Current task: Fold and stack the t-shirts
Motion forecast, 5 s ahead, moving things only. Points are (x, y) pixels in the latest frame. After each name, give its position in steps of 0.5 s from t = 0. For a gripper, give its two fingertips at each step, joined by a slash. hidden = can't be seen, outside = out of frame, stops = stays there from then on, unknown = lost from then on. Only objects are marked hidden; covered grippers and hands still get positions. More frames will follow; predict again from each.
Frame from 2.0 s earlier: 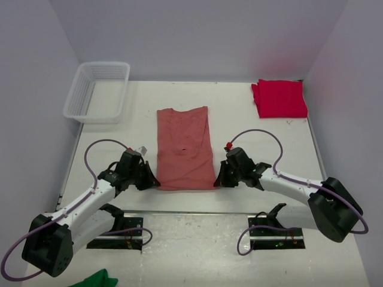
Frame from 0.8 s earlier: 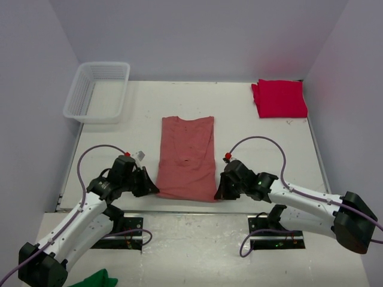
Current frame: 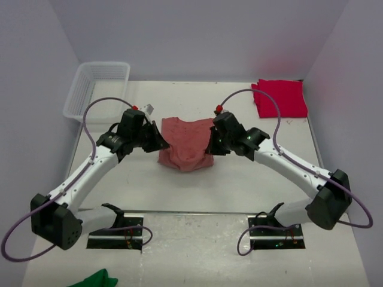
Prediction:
salmon pink t-shirt: (187, 144) (186, 132) (186, 123) (186, 123) (186, 123) (188, 130) (189, 143) (187, 164) (187, 173) stops
robot's left gripper: (168, 146)/(168, 146) (167, 112)/(167, 112) (157, 95)/(171, 92) (174, 102)/(174, 102) (179, 118)/(179, 118) (174, 129)/(174, 129) (176, 145)/(176, 145) (175, 173)/(175, 173) (167, 170)/(167, 170) (172, 151)/(172, 151) (175, 153)/(175, 153)
robot's right gripper: (207, 151)/(207, 151) (206, 113)/(206, 113) (207, 106)/(222, 108) (203, 108)/(203, 108) (194, 127)/(194, 127) (200, 141)/(200, 141) (203, 158)/(203, 158) (201, 184)/(201, 184) (212, 180)/(212, 180) (200, 154)/(210, 152) (207, 151)/(207, 151)

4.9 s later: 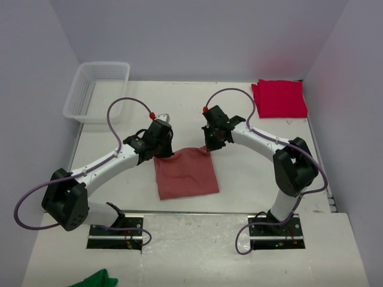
robot's left gripper: (172, 152)/(172, 152) (187, 167)/(187, 167) (185, 183)/(185, 183) (184, 186)/(184, 186) (193, 165)/(193, 165) (191, 160)/(191, 160) (185, 163)/(185, 163) (182, 157)/(182, 157) (174, 145)/(174, 145) (170, 128)/(170, 128) (174, 153)/(174, 153)
robot's right gripper: (208, 150)/(208, 150) (203, 156)/(203, 156) (197, 157)/(197, 157) (199, 130)/(199, 130) (204, 151)/(204, 151) (197, 172)/(197, 172) (194, 184)/(194, 184) (193, 186)/(193, 186) (193, 188)/(193, 188) (191, 170)/(191, 170) (194, 152)/(194, 152)

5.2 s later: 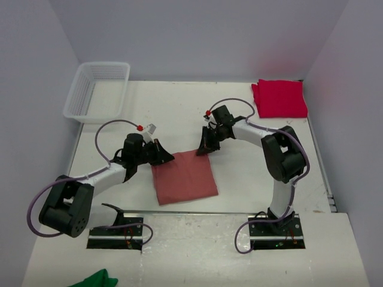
salmon pink t-shirt: (184, 178) (185, 176) (186, 174) (185, 174) (184, 174) (184, 174) (184, 174) (179, 175) (173, 177) (179, 170) (198, 149)
robot's left gripper: (174, 157)/(174, 157) (169, 165)/(169, 165) (166, 165)/(166, 165) (162, 155)/(162, 155) (169, 153)/(169, 153) (166, 163)/(166, 163) (166, 165)/(166, 165) (166, 167)/(166, 167) (167, 167)/(167, 167) (166, 163)/(166, 163) (167, 161)/(167, 161)
robot's right gripper: (197, 154)/(197, 154) (203, 152)/(203, 152) (211, 146)/(211, 146) (215, 143)/(227, 146) (210, 161)/(223, 164) (207, 162)/(219, 165) (207, 163)/(219, 166) (190, 169)/(202, 171) (191, 173)/(192, 173) (191, 168)/(192, 168) (209, 139)/(210, 138)

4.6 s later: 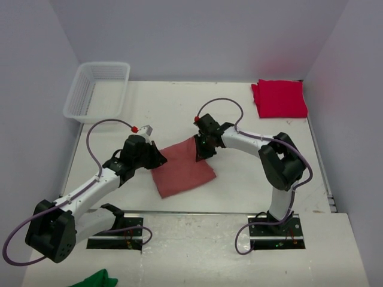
salmon pink t-shirt: (182, 167) (205, 141) (228, 116) (249, 97) (256, 96) (264, 94) (266, 93) (271, 85) (264, 84) (260, 84) (256, 88)
robot's left gripper: (166, 160)/(166, 160) (167, 162)/(167, 162) (169, 166)/(169, 166) (170, 171)/(170, 171) (170, 172)/(170, 172) (170, 174)/(170, 174) stops
robot's right gripper: (197, 160)/(199, 160) (215, 132)/(216, 132) (240, 103)/(241, 103) (258, 85)/(259, 84) (266, 83)/(267, 83) (273, 80)/(274, 80) (275, 78)/(276, 77) (277, 72)/(279, 71) (269, 72)/(270, 72) (264, 70)/(265, 70) (263, 75)/(265, 75)

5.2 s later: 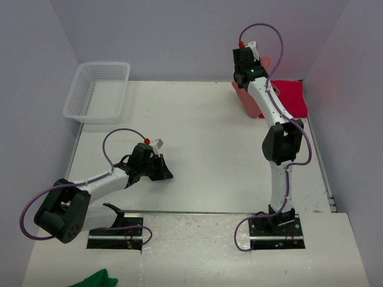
salmon pink t-shirt: (256, 91) (259, 91) (263, 93) (271, 96) (278, 100) (277, 98) (278, 97) (279, 97) stops
robot's right gripper: (263, 78)/(264, 78) (266, 78)/(267, 78) (270, 82)/(272, 81) (281, 84)/(283, 84) (288, 95)/(289, 95) (289, 86)/(291, 86) (293, 85)/(294, 85) (291, 88)/(293, 88) (282, 81)/(300, 79) (254, 89)/(254, 89) unknown

